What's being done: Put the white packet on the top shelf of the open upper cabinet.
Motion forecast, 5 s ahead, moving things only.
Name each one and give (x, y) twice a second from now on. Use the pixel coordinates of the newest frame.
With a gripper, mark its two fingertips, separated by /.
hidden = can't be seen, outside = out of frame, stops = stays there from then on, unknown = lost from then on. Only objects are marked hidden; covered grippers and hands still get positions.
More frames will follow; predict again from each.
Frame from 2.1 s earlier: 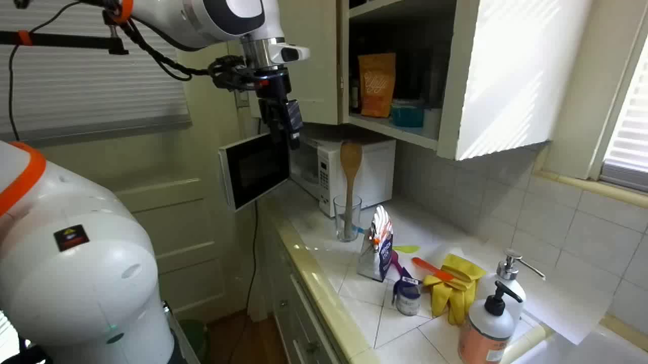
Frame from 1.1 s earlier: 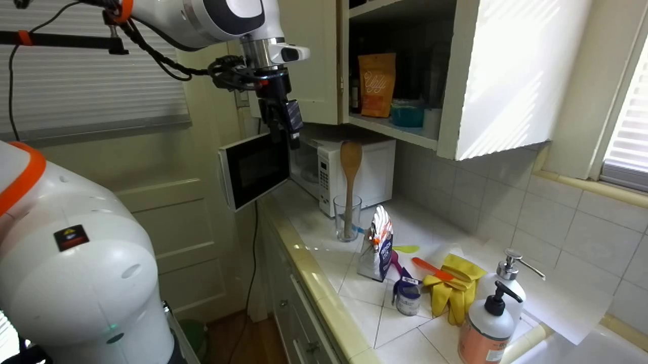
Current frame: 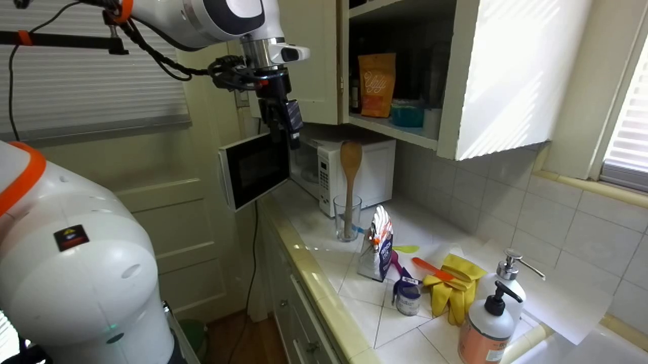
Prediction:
white and purple coffee packet: (376, 247) (376, 247) (376, 247) (376, 247) (376, 247) (376, 247) (376, 247) (376, 246) (377, 245) (370, 235) (345, 204)
gripper: (296, 149)/(279, 143) (318, 167)/(300, 154) (344, 207)/(327, 182) (359, 208)/(336, 189) (390, 196)/(358, 191) (389, 201)/(358, 196) (388, 210)/(355, 204) (385, 224)/(363, 220) (380, 229)/(374, 228) (366, 225)/(365, 225) (332, 194)/(331, 194)

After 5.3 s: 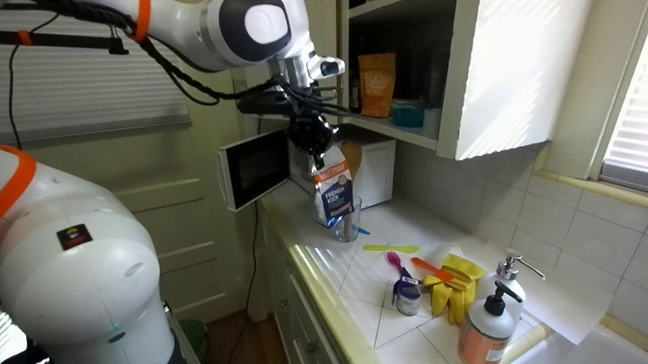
white and purple coffee packet: (332, 188) (343, 95) (354, 2) (356, 6) (355, 0) hidden hidden hidden hidden hidden hidden
gripper: (320, 167)/(319, 167) (299, 72)/(298, 72) outside outside outside outside outside outside outside outside outside

